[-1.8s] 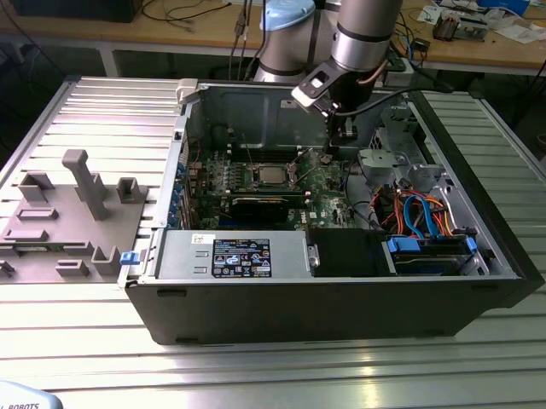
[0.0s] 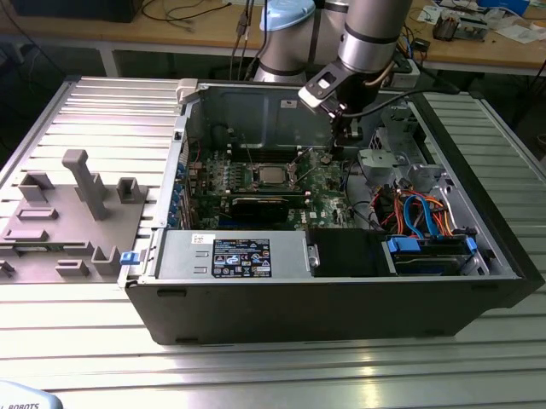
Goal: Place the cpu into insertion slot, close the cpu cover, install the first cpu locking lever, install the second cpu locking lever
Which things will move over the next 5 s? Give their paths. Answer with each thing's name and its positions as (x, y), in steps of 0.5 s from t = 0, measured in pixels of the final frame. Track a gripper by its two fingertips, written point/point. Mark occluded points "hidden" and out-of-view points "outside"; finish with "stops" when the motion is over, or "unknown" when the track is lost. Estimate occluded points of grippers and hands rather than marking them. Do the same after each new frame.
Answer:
metal CPU socket cover: (304, 166) (304, 166) (304, 166) (304, 166) (304, 166) (303, 166) (299, 164) (296, 163) (293, 163) stops
gripper: (335, 152)/(335, 152) (334, 153)/(334, 152) (330, 153)/(330, 153) (326, 155)/(326, 155) (325, 157)/(325, 157) (322, 159)/(322, 158) (313, 159)/(313, 158) (307, 158)/(307, 158) (303, 158)/(303, 158) (299, 158)/(299, 158) (294, 159)/(294, 158)

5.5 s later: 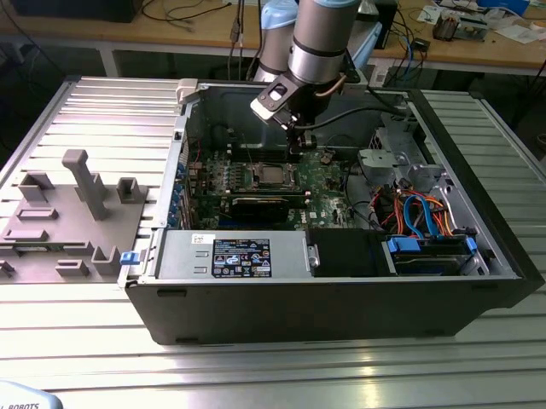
metal CPU socket cover: (288, 162) (286, 162) (284, 163) (282, 163) (280, 164) (279, 164) (277, 165) (276, 167) (274, 169) stops
gripper: (291, 159)/(291, 159) (288, 160)/(288, 160) (285, 162)/(285, 161) (283, 163)/(282, 163) (280, 164)/(280, 164) (277, 165)/(277, 165) (275, 165)/(275, 165) (272, 166)/(272, 166) (269, 168)/(269, 167) (267, 170)/(267, 170) (265, 172)/(265, 172)

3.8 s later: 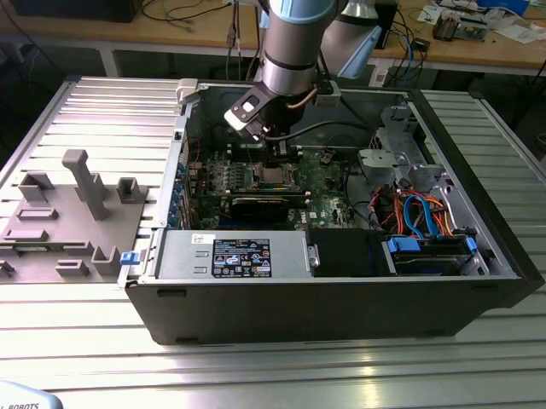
gripper: (270, 167)/(270, 167) (268, 169)/(268, 169) (266, 171)/(266, 171) (265, 174)/(265, 174) (265, 174)/(265, 174) (265, 175)/(265, 175) (267, 175)/(267, 174) (262, 175)/(262, 175) (263, 176)/(263, 176) (271, 175)/(271, 175) (275, 172)/(275, 172)

